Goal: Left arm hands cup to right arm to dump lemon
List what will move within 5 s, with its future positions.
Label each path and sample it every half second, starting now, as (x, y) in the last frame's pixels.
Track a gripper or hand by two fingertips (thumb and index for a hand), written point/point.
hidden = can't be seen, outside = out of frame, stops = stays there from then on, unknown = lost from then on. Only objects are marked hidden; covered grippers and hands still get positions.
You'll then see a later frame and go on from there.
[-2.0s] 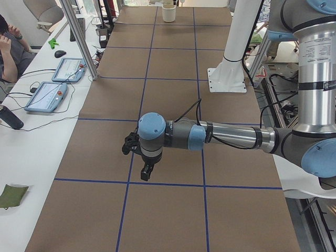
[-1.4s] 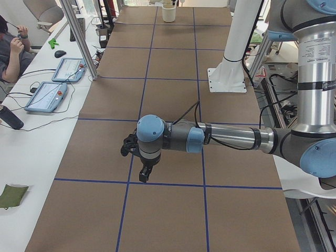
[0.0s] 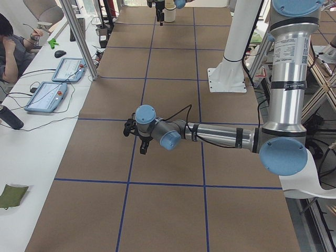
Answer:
white mug: hidden hidden (162, 127) (162, 127) (162, 127) (161, 123) (160, 110) (150, 80) (147, 66) (145, 53) (146, 48)
hand on the left: (5, 38)/(7, 37) (4, 38)/(7, 36) (4, 37)/(6, 36) (8, 39)/(10, 38) (12, 40)/(15, 38) (16, 40)/(20, 39) (15, 40)/(18, 39) (14, 41)/(17, 40) (16, 41)/(19, 40) stops
robot's left gripper: (145, 152)/(150, 137) (151, 140)/(153, 126) (154, 135)/(155, 122) (156, 135)/(158, 122) (159, 135)/(161, 123) (161, 127)/(161, 126) (161, 113)/(161, 113) (153, 83)/(153, 83) (147, 62)/(147, 61) (149, 51)/(148, 50) (151, 47)/(151, 46)
robot's right gripper: (162, 26)/(159, 22) (162, 28)/(159, 24) (162, 28)/(159, 25) (162, 29)/(159, 25) (162, 29)/(159, 25) (162, 29)/(159, 25) (158, 31)/(154, 28) (152, 38)/(146, 33) (148, 43)/(142, 36) (151, 46)/(144, 38) (155, 48)/(148, 39)

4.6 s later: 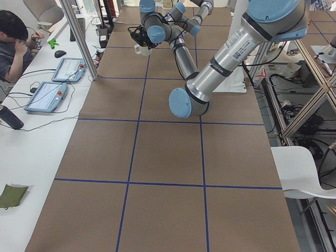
white mug: (144, 49) (146, 47) (148, 46) (149, 44) (151, 43) (152, 42) (152, 42) (152, 42) (149, 34) (144, 23) (140, 11)
robot's left gripper: (150, 49)/(149, 49) (151, 46)/(151, 46) (154, 45)/(153, 44) (156, 44)/(156, 43) (158, 42)/(157, 42) (159, 42)/(158, 41) (160, 43)/(157, 39) (156, 45)/(148, 34) (153, 64)/(148, 52) (147, 96)/(149, 83) (140, 127)/(148, 114)
robot's right gripper: (152, 46)/(145, 38) (156, 48)/(149, 39) (157, 48)/(149, 39) (157, 48)/(149, 39) (157, 48)/(149, 39) (157, 48)/(150, 39) (158, 47)/(151, 39) (158, 48)/(152, 40) (151, 44)/(146, 37) (143, 33)/(139, 28) (143, 20)/(140, 15)

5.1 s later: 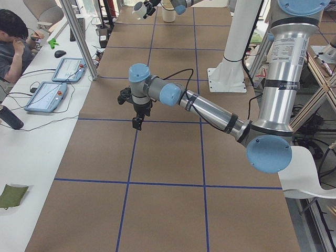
hand on the left: (15, 40)/(18, 39) (15, 40)/(19, 39) (16, 40)/(19, 39) (16, 40)/(19, 39) (16, 40)/(19, 39) (16, 40)/(19, 39) (16, 40)/(19, 39) (17, 41)/(20, 40) (19, 42)/(22, 41) (20, 43)/(23, 42) (27, 44)/(31, 45)
hand on the right: (37, 36)/(38, 33) (37, 36)/(38, 33) (37, 36)/(38, 33) (37, 36)/(38, 33) (37, 37)/(38, 33) (37, 37)/(38, 34) (37, 37)/(38, 33) (34, 36)/(35, 32) (31, 35)/(31, 31) (27, 34)/(28, 30) (26, 35)/(28, 32)
robot's left gripper: (140, 129)/(148, 116) (136, 136)/(146, 123) (135, 134)/(145, 122) (135, 133)/(144, 121) (134, 132)/(144, 119) stops
robot's right gripper: (144, 19)/(140, 14) (151, 7)/(148, 4) (164, 1)/(161, 0) outside/(170, 0) outside outside outside outside outside outside outside

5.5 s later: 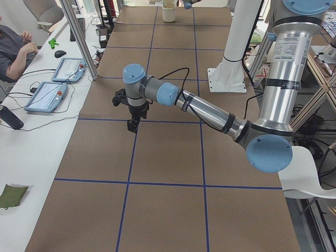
white mug: hidden hidden hidden (148, 5) hidden hidden hidden hidden hidden (144, 55) (145, 55)
hand on the left: (34, 45)/(38, 48) (39, 46)/(42, 49) (43, 47)/(46, 51) (47, 48)/(51, 52) stops
robot's left gripper: (135, 132)/(144, 119) (137, 132)/(146, 119) (140, 122)/(147, 108) (140, 98)/(143, 83) (146, 76)/(146, 62) (149, 65)/(146, 52) (150, 65)/(146, 54) (147, 64)/(142, 53) (146, 59)/(141, 48) (149, 58)/(144, 49) (149, 56)/(147, 51)
robot's right gripper: outside outside (159, 1)/(157, 5) (153, 10)/(149, 11) (145, 16)/(140, 16) (142, 30)/(137, 26) (142, 44)/(136, 38) (147, 56)/(142, 49) (148, 61)/(143, 53) stops

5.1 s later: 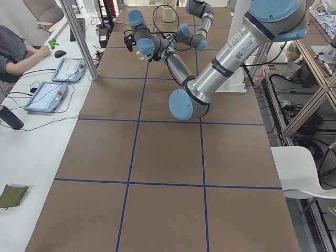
white mug: (145, 55) (145, 55) (146, 55) (146, 55) (146, 55) (145, 57) (143, 61) (141, 65) (141, 83) (143, 106) (147, 126)
robot's left gripper: (149, 56)/(147, 51) (150, 57)/(148, 52) (149, 56)/(149, 55) (149, 56)/(149, 55) (149, 56)/(148, 56) (148, 57)/(148, 57) (145, 60)/(145, 59) (142, 66)/(142, 65) (141, 84)/(141, 83) (141, 112)/(141, 112) (146, 136)/(146, 135)
robot's right gripper: (149, 61)/(144, 53) (149, 61)/(145, 53) (149, 61)/(145, 52) (151, 60)/(146, 50) (155, 56)/(149, 47) (157, 51)/(151, 42) (152, 48)/(147, 40) (144, 42)/(139, 35) (145, 35)/(142, 29) (149, 28)/(148, 22) (151, 16)/(149, 11)

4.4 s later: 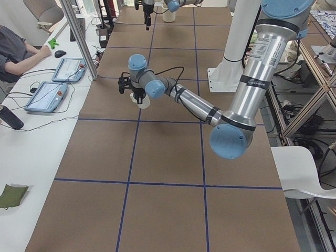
white mug: (142, 100) (145, 120) (149, 140) (149, 142) hidden hidden hidden hidden hidden hidden hidden
robot's left gripper: (141, 103)/(141, 102) (145, 132)/(145, 131) (146, 142)/(146, 141) (142, 145)/(144, 138) (136, 154)/(141, 140) (137, 178)/(145, 161) (147, 192)/(154, 173) (146, 188)/(153, 169) (144, 185)/(152, 167) stops
robot's right gripper: (148, 31)/(146, 25) (150, 20)/(148, 15) (152, 10)/(150, 4) (154, 7)/(153, 2) (159, 7)/(158, 3) (162, 8)/(160, 4) (163, 9)/(161, 4) (165, 9)/(163, 4) (168, 7)/(166, 3) stops

